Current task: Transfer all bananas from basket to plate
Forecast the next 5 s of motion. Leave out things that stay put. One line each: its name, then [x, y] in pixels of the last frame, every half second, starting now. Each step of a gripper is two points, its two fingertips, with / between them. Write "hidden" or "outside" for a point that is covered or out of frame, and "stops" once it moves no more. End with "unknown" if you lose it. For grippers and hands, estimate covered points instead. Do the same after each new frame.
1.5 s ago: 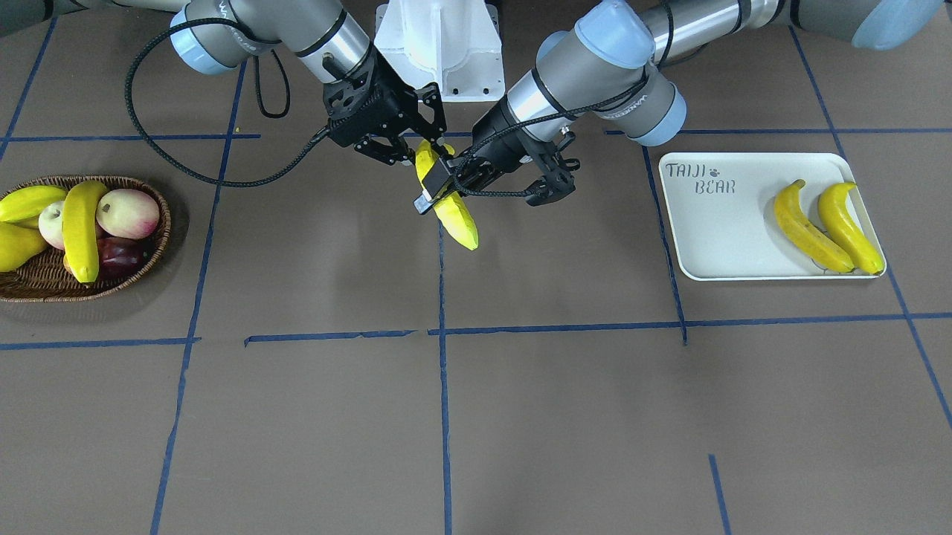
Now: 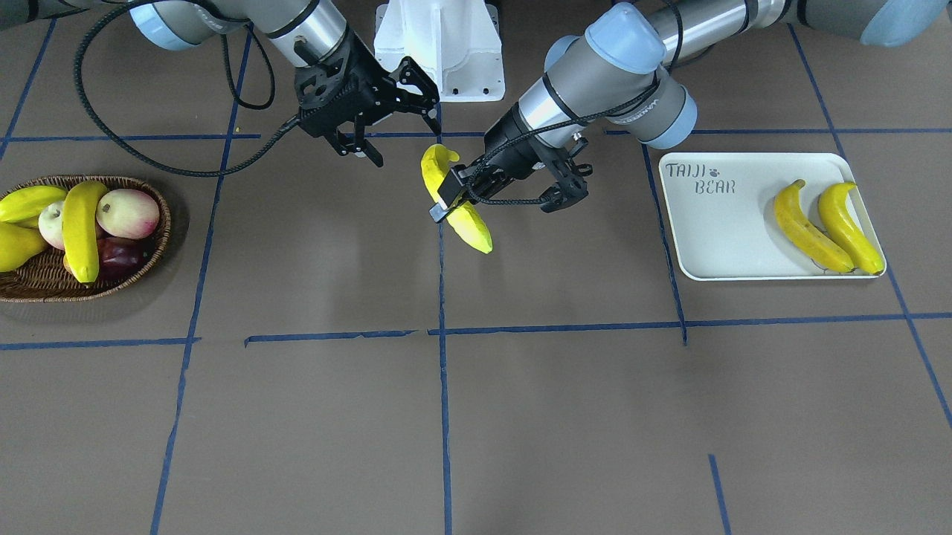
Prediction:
yellow banana: [454, 201] [541, 202] [629, 203] [716, 206] [771, 214] [775, 227] stops
robot's left gripper: [447, 215]/[433, 218] [513, 237]/[501, 242] [615, 220]/[602, 228] [733, 221]/[721, 231] [774, 237]/[762, 246] [801, 237]/[782, 249] [847, 215]/[816, 234] [840, 214]/[808, 229] [835, 212]/[803, 226] stops
robot's right gripper: [438, 131]/[385, 161] [346, 150]/[290, 172] [246, 188]/[186, 205] [173, 201]/[111, 221] [167, 203]/[104, 223] [167, 203]/[104, 224] [158, 201]/[95, 221] [112, 197]/[47, 214] [83, 196]/[23, 207] [98, 198]/[46, 206] [102, 199]/[57, 207]

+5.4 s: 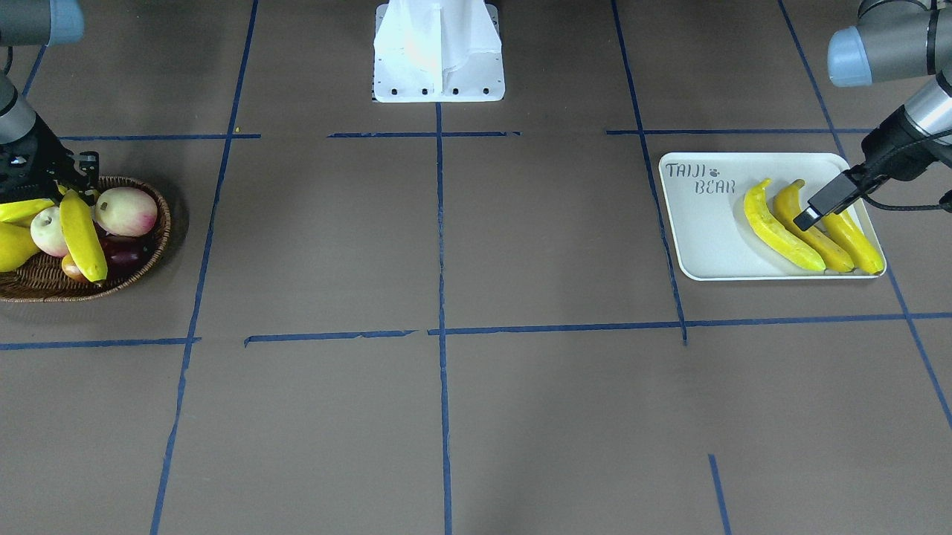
yellow banana: [80, 236] [127, 238] [173, 239] [227, 237] [308, 221] [390, 204] [460, 189] [464, 181] [470, 183] [552, 196] [643, 211]
robot's left gripper: [830, 212]/[799, 227] [819, 212]/[788, 227] [745, 209]/[710, 215] [645, 208]/[608, 211] [549, 194]/[509, 195] [497, 196]/[461, 202] [481, 203]/[445, 210] [466, 205]/[444, 210] [470, 213]/[457, 217] [558, 245]/[549, 251] [702, 248]/[694, 256]
robot's right gripper: [94, 203]/[69, 207] [84, 198]/[60, 203] [117, 207]/[93, 214] [243, 201]/[222, 212] [362, 193]/[343, 205] [435, 175]/[416, 185] [461, 152]/[443, 163] [466, 144]/[447, 156] [452, 119]/[406, 147] [377, 152]/[321, 172] [283, 195]/[222, 209]

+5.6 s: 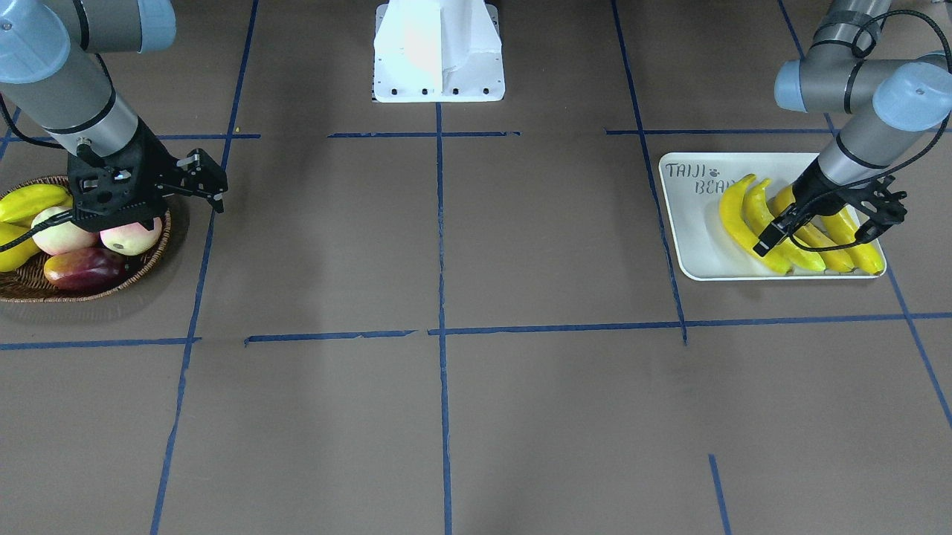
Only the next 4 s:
robot's left gripper: [771, 244]/[759, 252] [830, 229]/[795, 243] [913, 222]/[865, 221] outside/[944, 189] outside outside outside stops
robot's right gripper: [221, 209]/[157, 226] [177, 215]/[111, 233] [62, 217]/outside outside outside outside outside stops

